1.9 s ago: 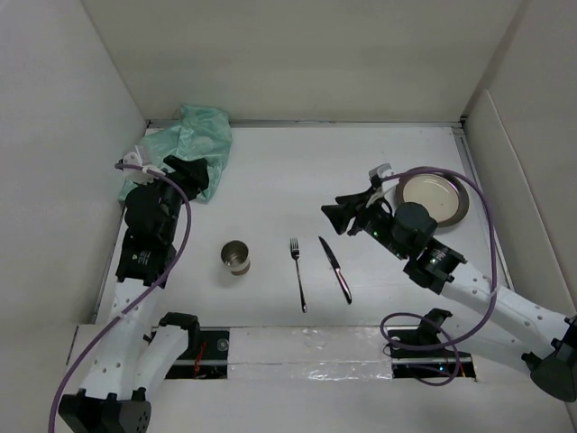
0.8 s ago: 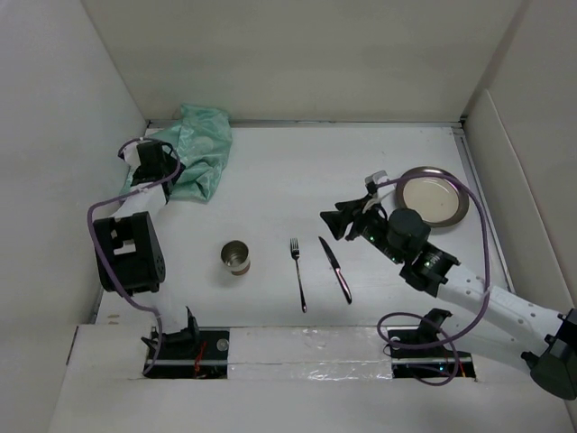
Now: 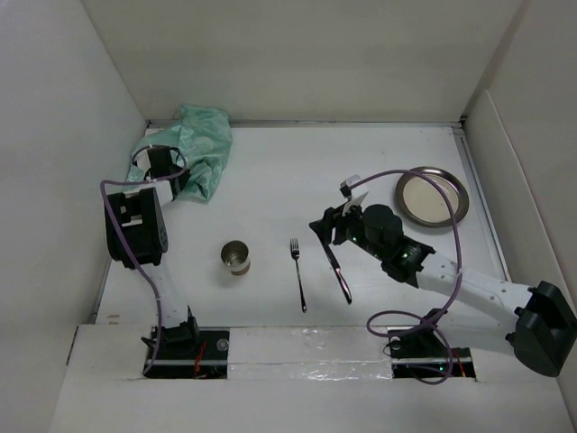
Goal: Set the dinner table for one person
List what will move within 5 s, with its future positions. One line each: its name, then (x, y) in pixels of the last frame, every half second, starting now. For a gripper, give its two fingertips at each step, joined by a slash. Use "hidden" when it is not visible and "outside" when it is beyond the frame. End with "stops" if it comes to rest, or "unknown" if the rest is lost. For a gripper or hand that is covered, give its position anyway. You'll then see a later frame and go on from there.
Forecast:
green cloth placemat: (188, 155) (188, 134) (243, 114) (275, 105) (285, 112) (277, 132) (248, 150) stops
robot's left gripper: (186, 177)/(187, 174) (232, 76)/(234, 75) (234, 17)/(236, 15) outside outside (211, 31)/(214, 30) (182, 86)/(185, 85) (169, 98)/(172, 96) (170, 95)/(172, 94) stops
robot's right gripper: (309, 223)/(323, 215) (293, 212)/(315, 201) (274, 198)/(300, 187) (299, 176)/(326, 171) (298, 174)/(323, 167) (289, 189)/(314, 176) (291, 185)/(314, 175) (291, 159)/(306, 151) (285, 149)/(301, 143) (286, 152)/(301, 151) (284, 144)/(293, 145)

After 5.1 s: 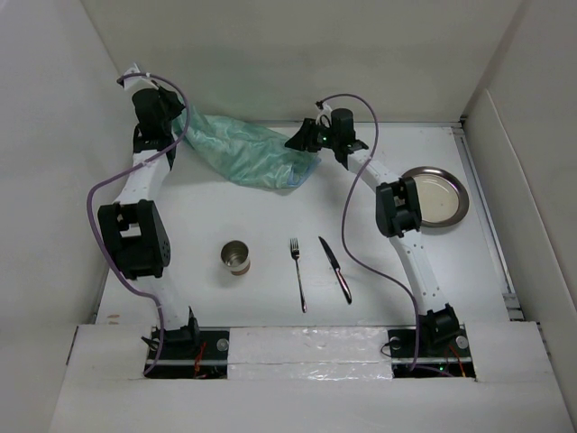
green cloth placemat: (248, 152) (260, 120) (271, 93) (282, 142) (291, 106) (296, 152) (296, 162) (296, 164) (297, 165) (300, 168) (300, 170)
robot's left gripper: (171, 94)/(173, 92) (167, 90)/(169, 88) (155, 44)/(158, 43) (187, 57)/(189, 56) (199, 64)/(201, 62) (219, 166)/(222, 163) (204, 196)/(215, 182) (190, 197)/(201, 181) (202, 208)/(209, 195) (207, 194)/(209, 190) (204, 188)/(205, 186)
robot's right gripper: (285, 146)/(292, 147) (298, 146)/(298, 146) (383, 36)/(383, 36) (374, 73)/(374, 73) (381, 65)/(381, 65) (367, 182)/(367, 182) (372, 196)/(383, 198) (370, 193)/(383, 197) (369, 196)/(371, 197) (369, 213)/(369, 213) (365, 215)/(387, 222)

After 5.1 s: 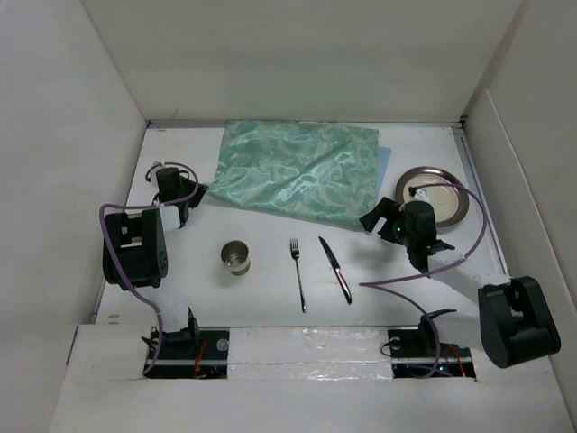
green cloth placemat: (300, 170) (299, 171) (285, 174) (276, 177) (279, 172) (290, 158) (297, 149) (295, 159) (301, 123) (301, 159) (303, 168)
robot's left gripper: (204, 188)/(205, 185) (199, 183)/(201, 181) (179, 168)/(181, 166) (182, 171)/(184, 169) (184, 172)/(186, 170) (182, 162)/(184, 159) (156, 86)/(158, 84) (191, 81)/(193, 79) (195, 109)/(197, 107) (216, 192)/(218, 190) (216, 200)/(217, 199)
robot's right gripper: (362, 218)/(383, 227) (363, 219)/(366, 222) (361, 197)/(374, 203) (346, 222)/(365, 230) (331, 223)/(339, 230) (347, 212)/(347, 212) (434, 107)/(434, 107) (397, 93)/(397, 93) (402, 105)/(402, 105) (383, 185)/(383, 185) (390, 208)/(390, 208)

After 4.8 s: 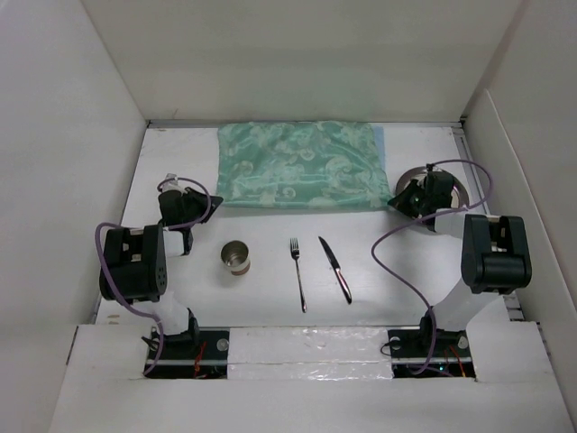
round metal plate: (432, 197) (432, 197) (432, 197) (432, 197) (431, 196) (424, 179) (395, 142) (306, 157) (302, 165) (302, 172) (302, 172)
robot's left gripper: (219, 199)/(220, 197) (211, 210)/(216, 201) (203, 177)/(205, 174) (223, 173)/(229, 174) (235, 197)/(242, 199) (231, 197)/(238, 199) (228, 195)/(235, 197) (224, 193)/(231, 194) (224, 193)/(232, 194) (224, 193)/(230, 194) (212, 191)/(219, 190)
robot's right gripper: (389, 202)/(389, 202) (392, 209)/(393, 209) (413, 198)/(415, 199) (448, 212)/(459, 232) (442, 207)/(446, 222) (447, 206)/(447, 206) (404, 155)/(404, 156) (328, 168)/(329, 168) (322, 176)/(326, 181) (335, 165)/(345, 172) (258, 215)/(272, 208)

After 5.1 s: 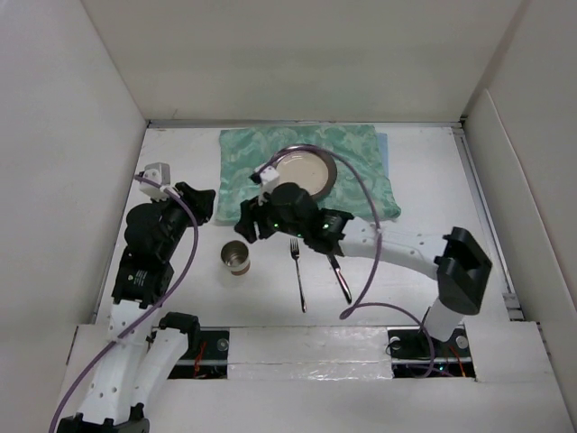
metal cup: (235, 257) (239, 261) (314, 142) (363, 130) (362, 145) stops
metal fork: (298, 273) (298, 273) (298, 273) (298, 273) (298, 273) (298, 273) (298, 273) (293, 269) (267, 235) (250, 188) (250, 181)
robot's right gripper: (236, 227)/(251, 217) (247, 250)/(248, 249) (324, 139)/(325, 139) (374, 136)/(375, 137) (370, 145)/(386, 149) (344, 158)/(344, 158) (301, 269)/(315, 263) (296, 270)/(296, 270) (269, 232)/(269, 232) (246, 176)/(246, 176) (254, 182)/(255, 182)

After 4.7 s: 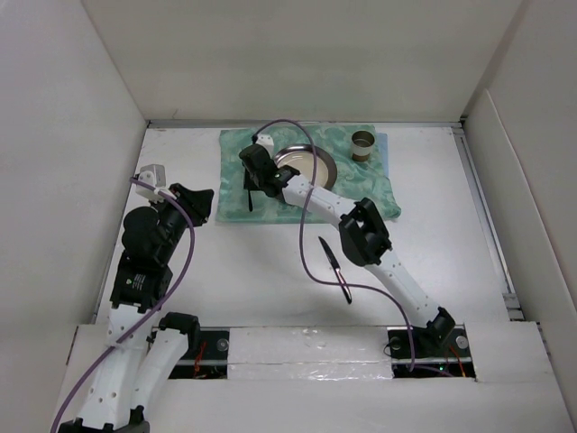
table knife: (335, 270) (335, 270) (335, 270) (335, 270) (332, 270) (325, 275) (318, 279) (316, 282) (323, 274) (338, 220) (348, 180)
robot's left gripper: (205, 191)/(211, 189) (206, 191)/(212, 189) (210, 191)/(213, 190) (217, 191)/(227, 192) stops
robot's right gripper: (250, 180)/(250, 180) (252, 186)/(261, 187) (278, 186)/(278, 186) (335, 276)/(353, 273) (334, 277)/(338, 277) (319, 283)/(328, 282) (316, 284)/(322, 283) (316, 285)/(317, 284) (327, 283)/(329, 282) (342, 219)/(343, 219) (352, 177)/(353, 177)

